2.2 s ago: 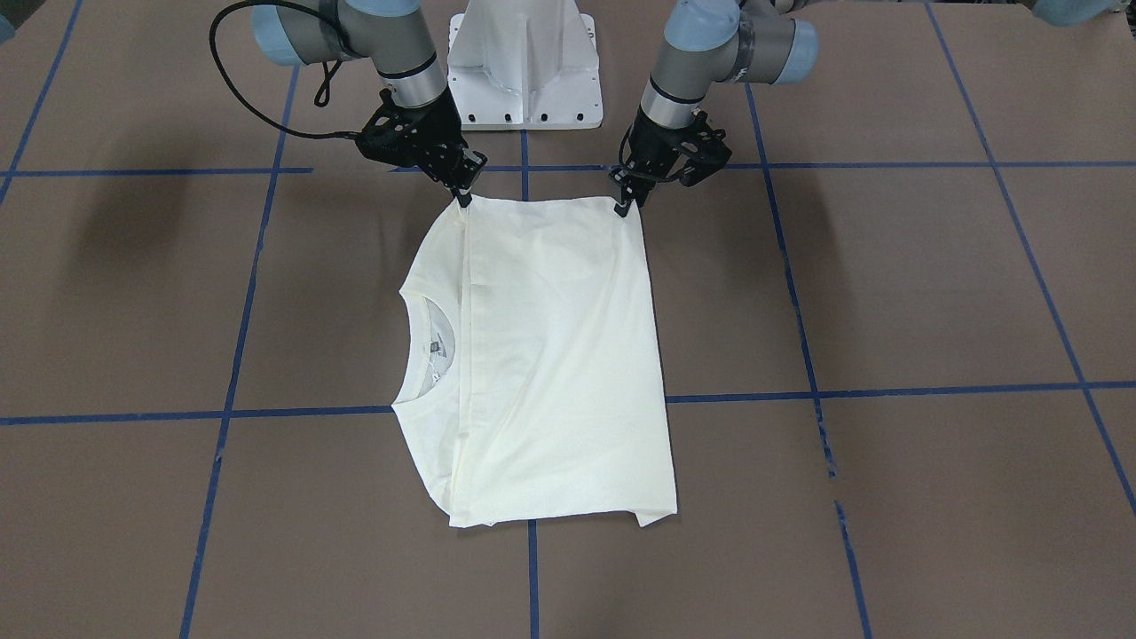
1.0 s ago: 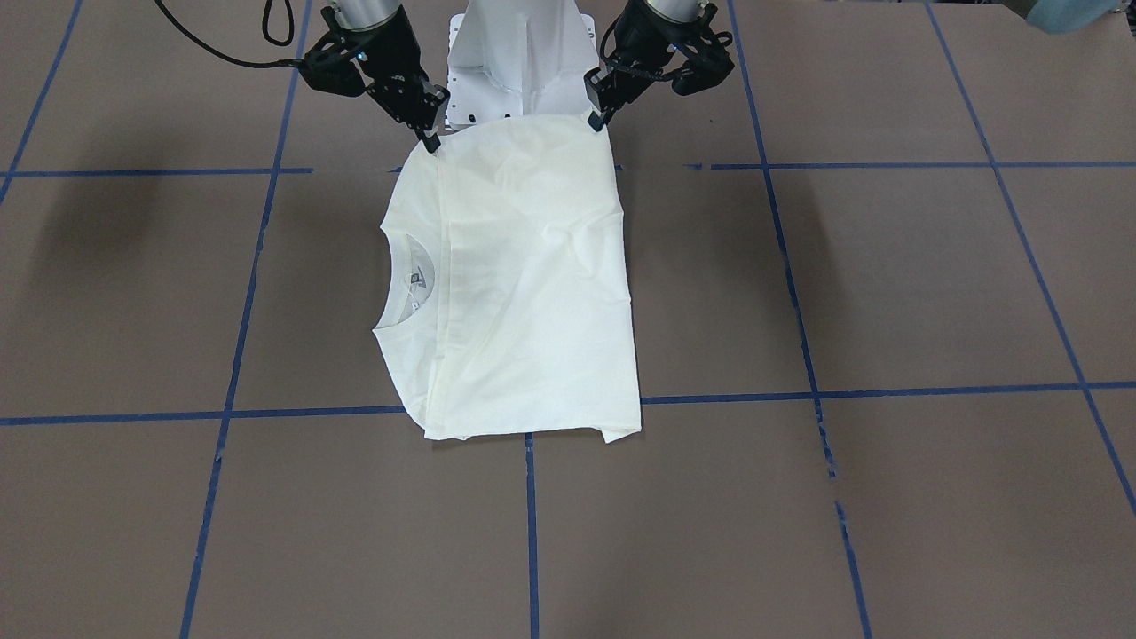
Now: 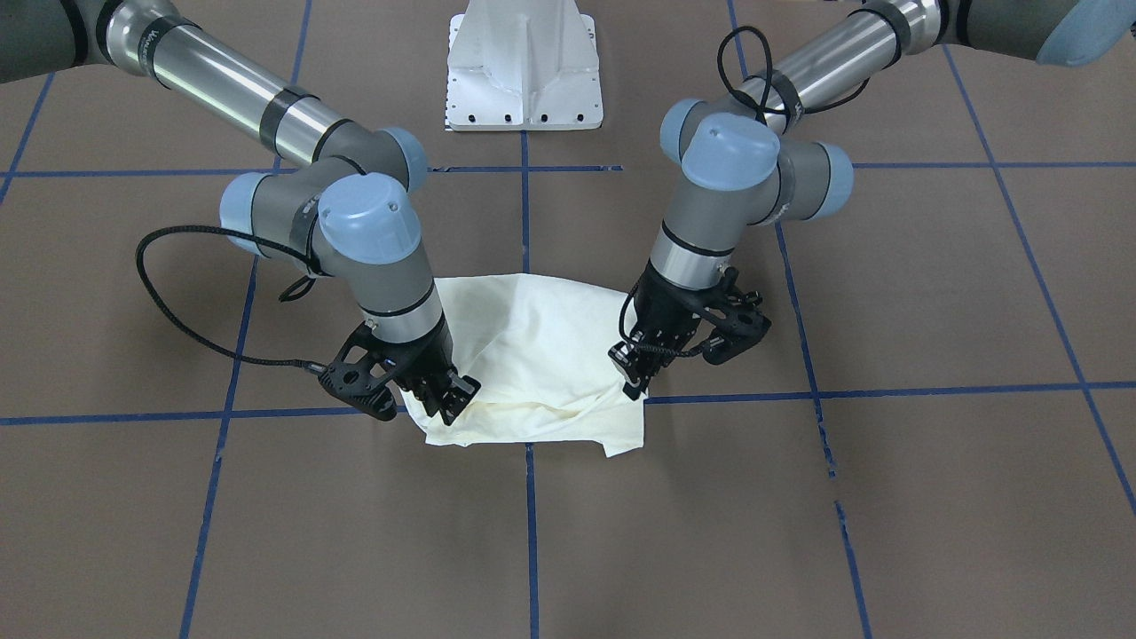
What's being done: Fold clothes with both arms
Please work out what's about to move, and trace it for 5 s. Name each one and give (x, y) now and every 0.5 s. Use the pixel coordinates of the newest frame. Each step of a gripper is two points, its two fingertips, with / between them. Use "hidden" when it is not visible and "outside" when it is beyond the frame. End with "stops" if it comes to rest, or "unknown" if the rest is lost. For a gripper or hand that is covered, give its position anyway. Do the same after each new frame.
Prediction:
robot's left gripper: (633, 397)/(632, 398) (696, 429)/(657, 446) (720, 401)/(675, 418) (703, 401)/(696, 402) (653, 382)/(653, 382) (625, 336)/(625, 336) (620, 291)/(620, 291) (633, 244)/(633, 243) (582, 267)/(582, 267) (556, 276)/(556, 276) (604, 301)/(604, 300)
robot's right gripper: (451, 420)/(435, 413) (451, 456)/(397, 435) (447, 444)/(393, 424) (426, 413)/(421, 411) (426, 403)/(426, 403) (433, 401)/(433, 401) (435, 400)/(435, 400) (438, 398)/(438, 398) (424, 385)/(424, 385) (413, 382)/(413, 382) (412, 382)/(412, 382)

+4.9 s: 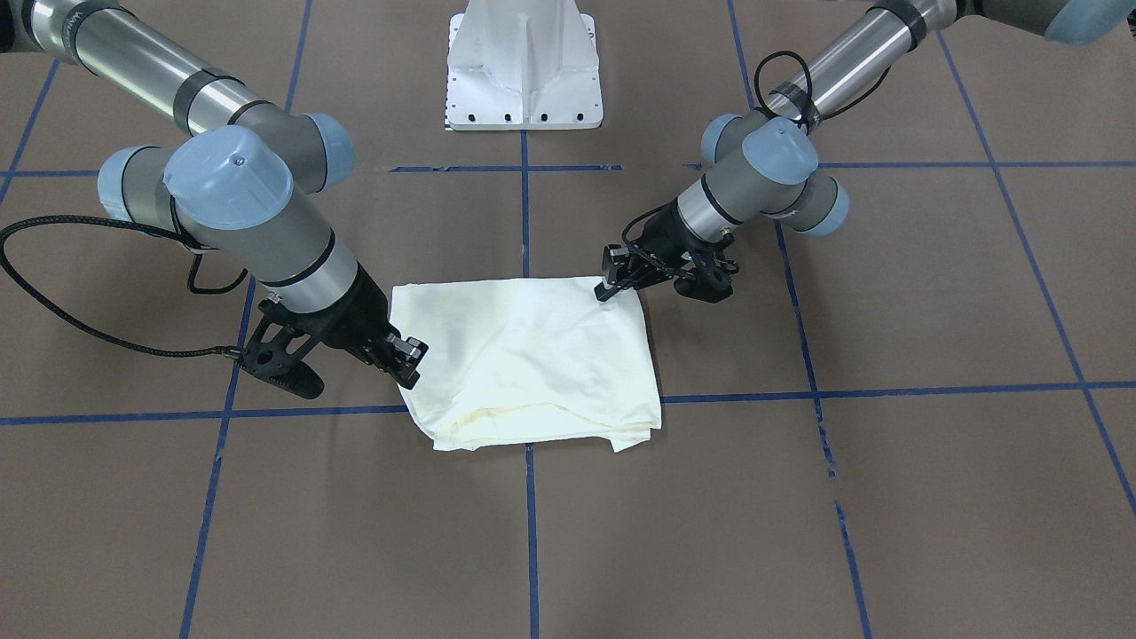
robot's left gripper: (596, 297)/(596, 297) (644, 301)/(644, 301) (672, 284)/(672, 283) (800, 287)/(800, 286) (1070, 291)/(1069, 291) outside outside outside outside outside outside
robot's right gripper: (412, 383)/(412, 383) (414, 382)/(414, 382) (403, 383)/(403, 383) (255, 370)/(255, 370) (4, 353)/outside outside outside outside outside outside outside

